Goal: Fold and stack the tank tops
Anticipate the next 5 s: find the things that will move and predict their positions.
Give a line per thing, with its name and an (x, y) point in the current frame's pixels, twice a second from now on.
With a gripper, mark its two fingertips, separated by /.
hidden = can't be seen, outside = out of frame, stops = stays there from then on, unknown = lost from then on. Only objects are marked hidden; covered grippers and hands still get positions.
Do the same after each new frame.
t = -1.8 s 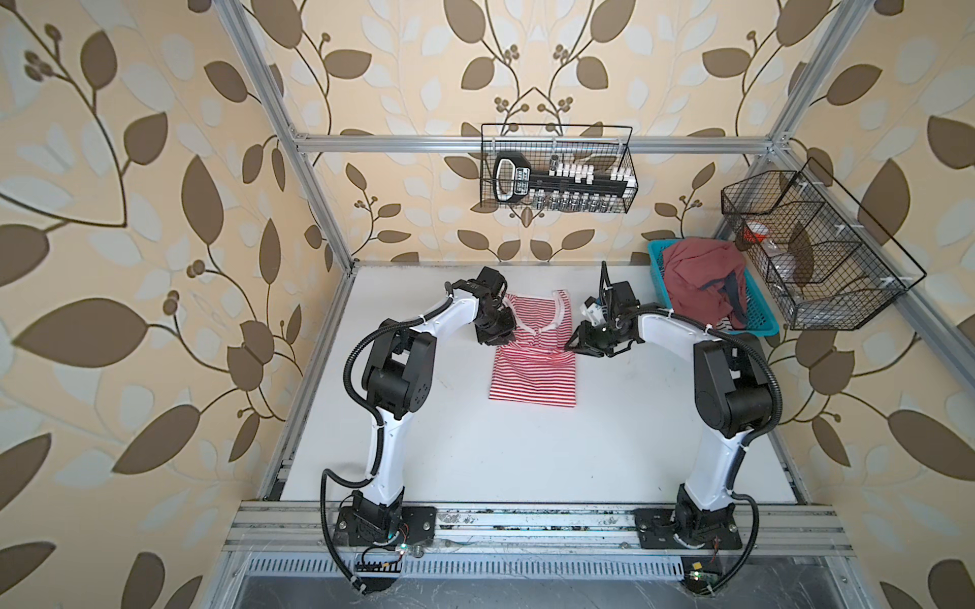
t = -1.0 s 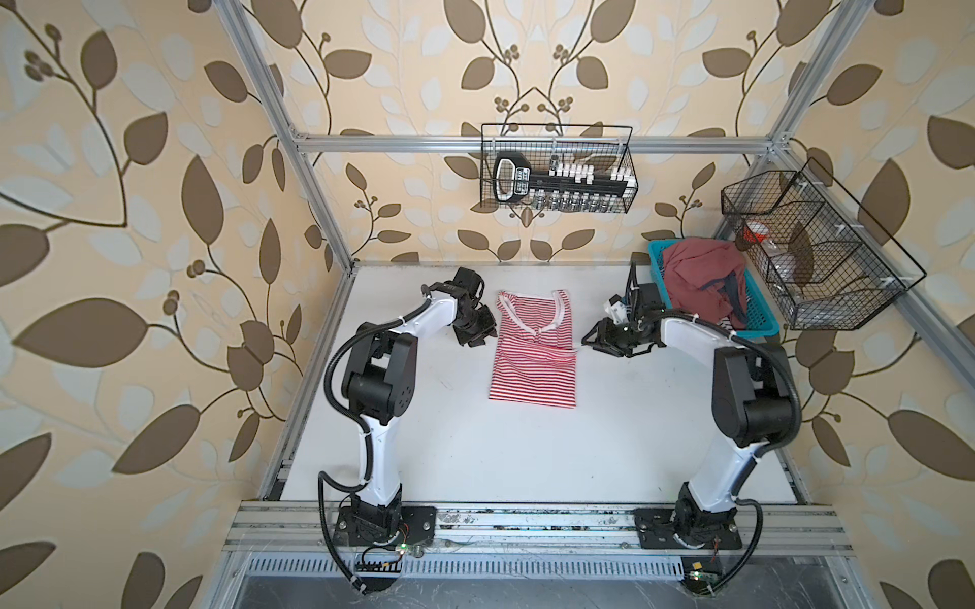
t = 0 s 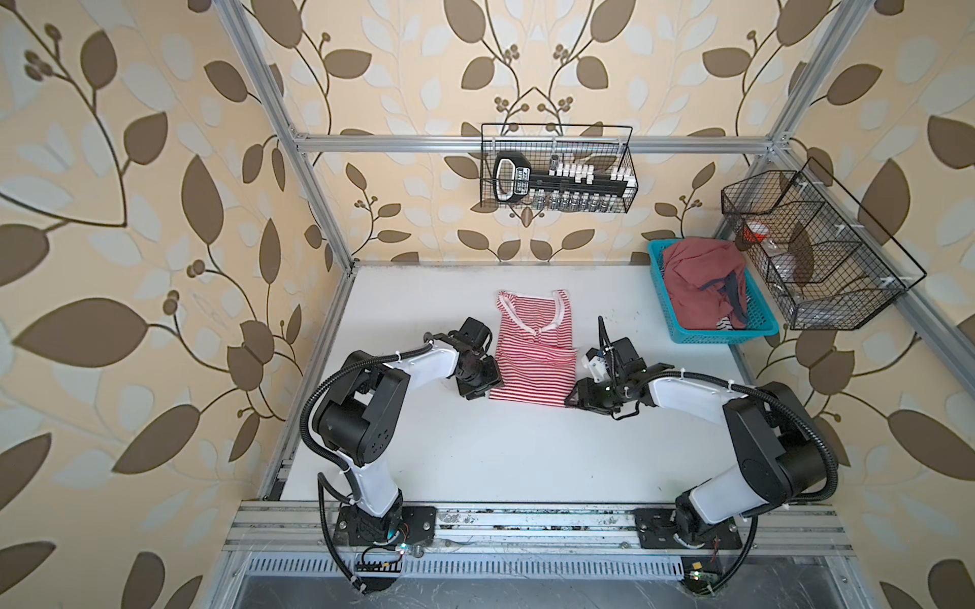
red and white striped tank top: (535, 350) (536, 353) (534, 392) (532, 405) (528, 390) (523, 382) (523, 375) stops
robot's left gripper: (486, 394)/(503, 385) (500, 395)/(501, 395) (495, 444)/(495, 443) (491, 449)/(491, 449) (483, 409)/(484, 409) (485, 377)/(486, 377) (491, 353)/(492, 353) (495, 335)/(502, 330) (485, 316)/(492, 310) (523, 351)/(524, 351) (523, 337)/(523, 336)
robot's right gripper: (566, 403)/(580, 406) (567, 407)/(567, 407) (575, 444)/(575, 444) (578, 454)/(578, 454) (571, 414)/(572, 414) (565, 385)/(565, 385) (560, 361)/(561, 362) (562, 346)/(566, 350) (566, 327)/(573, 333) (536, 369)/(537, 370) (536, 384)/(538, 386)

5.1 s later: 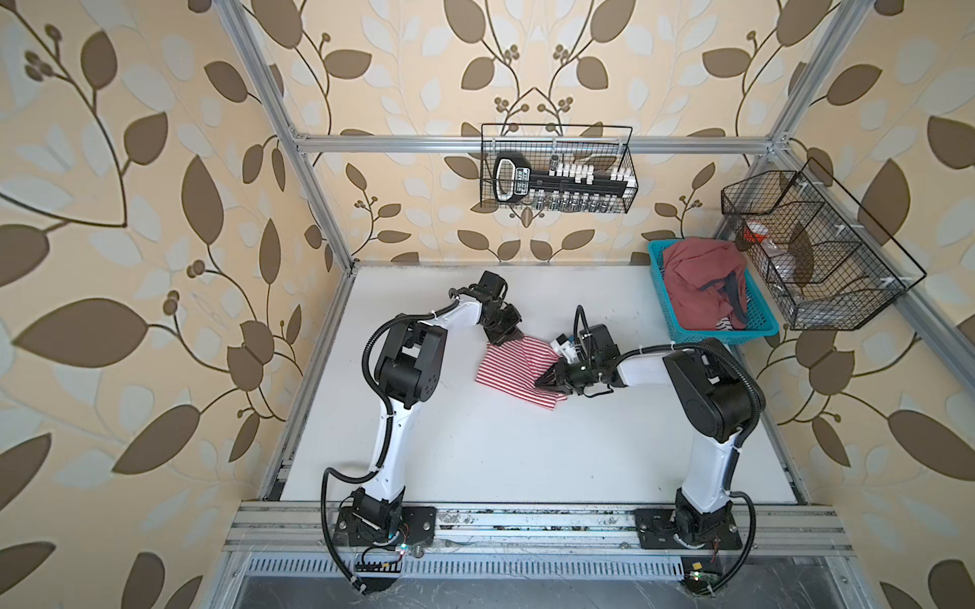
red and white striped tank top: (523, 370) (523, 366) (527, 362) (527, 361) (528, 362) (529, 364) (528, 363) (501, 353) (446, 325) (428, 316) (405, 309)
robot's left gripper: (522, 335)/(522, 335) (511, 329)/(513, 327) (500, 361)/(502, 360) (487, 331)/(507, 322) (489, 351)/(512, 343) (500, 353)/(523, 346) (514, 357)/(516, 356) (474, 343)/(475, 342) (425, 316)/(427, 316) (409, 309)/(410, 309) (381, 305)/(387, 304)
robot's right gripper: (536, 384)/(539, 386) (541, 353)/(545, 357) (549, 344)/(552, 349) (561, 322)/(571, 329) (574, 365)/(590, 373) (554, 362)/(568, 369) (547, 359)/(560, 365) (574, 356)/(588, 363) (587, 362)/(602, 368) (591, 373)/(607, 379) (595, 377)/(613, 383)

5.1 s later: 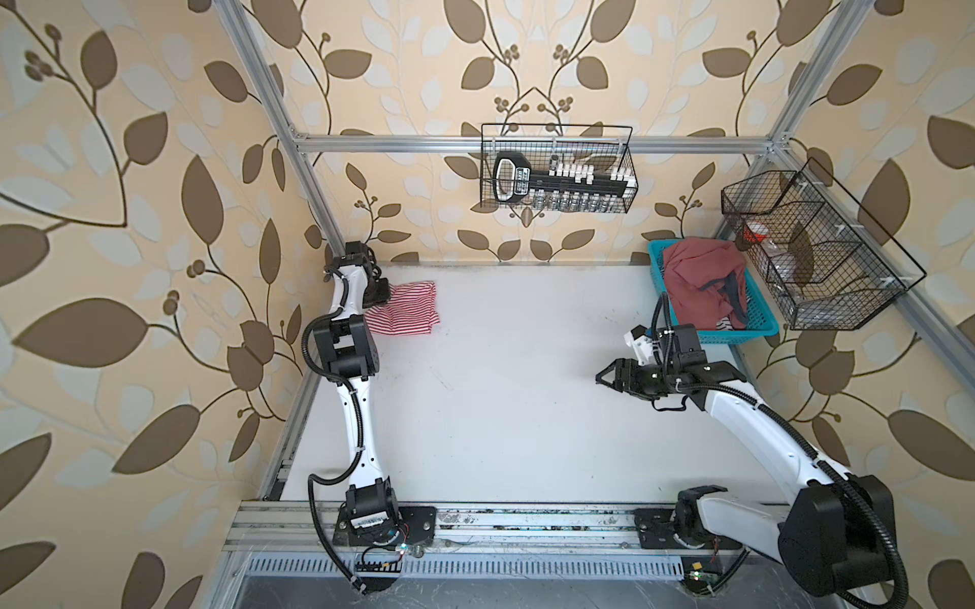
robot's left gripper: (376, 304)/(385, 302) (363, 301)/(385, 291) (377, 271)/(395, 256) (465, 311)/(486, 301) (481, 352)/(505, 345) (477, 354)/(502, 347) (475, 360)/(500, 353) (474, 361)/(500, 354) stops
robot's right gripper: (597, 378)/(614, 384) (601, 384)/(620, 390) (658, 315)/(680, 323) (681, 305)/(702, 315) (681, 308)/(701, 318) (695, 316)/(695, 316) (685, 305)/(685, 305) (683, 281)/(683, 282) (686, 230)/(692, 232) (676, 289)/(701, 297) (674, 298)/(689, 304)

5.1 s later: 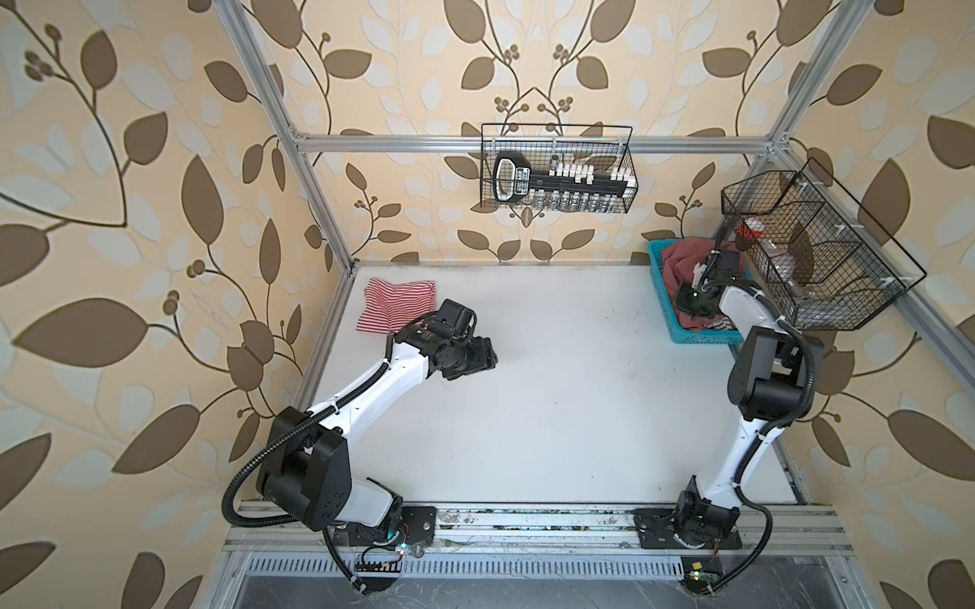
dusty red tank top with dark trim: (701, 282) (699, 280) (687, 279) (654, 286) (592, 335) (546, 389) (552, 397) stops
robot's left gripper: (471, 367)/(496, 360) (467, 367)/(493, 359) (464, 369)/(489, 362) (461, 368)/(486, 361) (450, 366)/(476, 358) (449, 382)/(473, 374) (466, 397)/(491, 389) (486, 390)/(509, 383) (501, 388)/(518, 382) stops
robot's right gripper: (679, 303)/(680, 303) (689, 281)/(689, 281) (709, 219)/(709, 219) (729, 161)/(730, 161) (611, 215)/(612, 215) (585, 369)/(585, 370) (611, 396)/(627, 402) (611, 426)/(627, 431) (606, 458)/(624, 465) (604, 444)/(615, 450) (608, 434)/(621, 441)

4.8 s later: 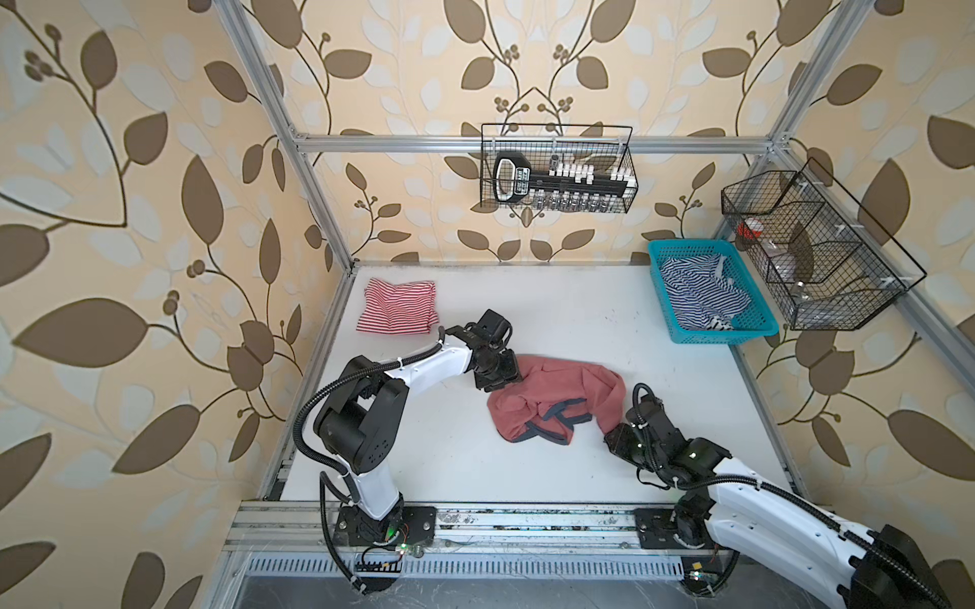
dusty red tank top with dark trim: (554, 397) (554, 397) (553, 396) (553, 396) (553, 396) (553, 396) (552, 393) (547, 331) (545, 311) (544, 306) (544, 301)
robot's left gripper: (506, 385)/(521, 379) (506, 386)/(521, 380) (507, 383)/(523, 377) (507, 387)/(523, 382) (506, 422)/(522, 419) (507, 391)/(528, 386) (513, 389)/(513, 389) (477, 252)/(478, 252) (461, 187)/(462, 187) (428, 225)/(429, 225) (457, 179)/(458, 179)
robot's right gripper: (607, 438)/(619, 445) (612, 434)/(613, 434) (629, 413)/(629, 413) (635, 410)/(636, 410) (640, 406)/(640, 407) (642, 403)/(643, 403) (642, 391)/(643, 391) (668, 260)/(668, 260) (690, 170)/(691, 170) (729, 206)/(730, 206) (670, 165)/(671, 165)

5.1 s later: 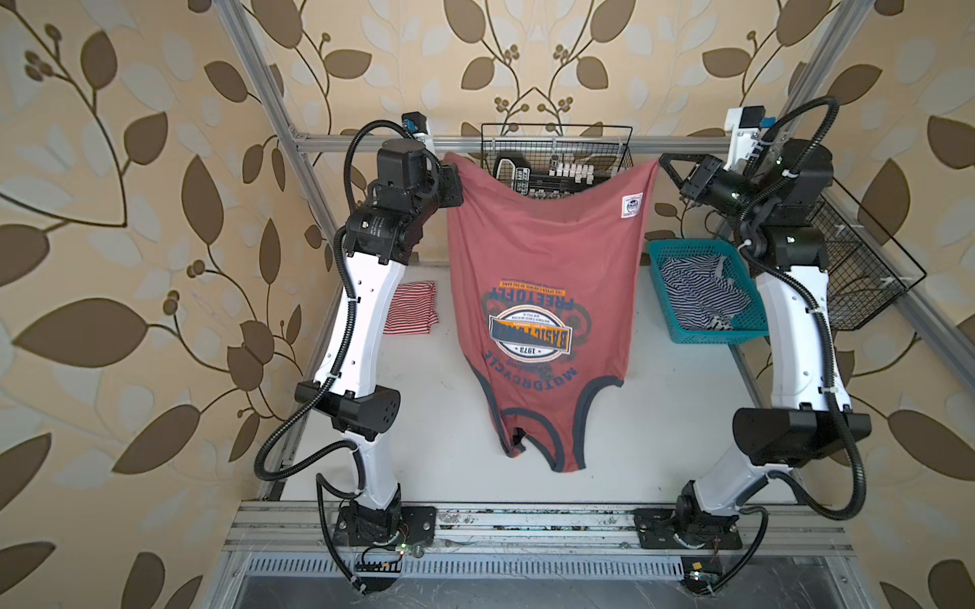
dusty red tank top with dark trim: (544, 300) (461, 245) (451, 275) (482, 307) (489, 353) (491, 364) stops
robot's left gripper: (447, 170)/(447, 170) (423, 117)/(424, 117) (482, 189)/(482, 189) (536, 298)/(537, 298) (548, 420)/(549, 420) (538, 455)/(538, 455) (534, 465)/(534, 466) (538, 471)/(538, 471) stops
robot's right gripper: (664, 155)/(664, 155) (695, 99)/(695, 99) (624, 234)/(624, 233) (613, 300)/(620, 300) (583, 314)/(595, 315) (501, 339)/(515, 334) (487, 379)/(502, 370) (481, 370)/(495, 363) (478, 354)/(489, 349) (487, 353)/(489, 352) (507, 345)/(507, 345)

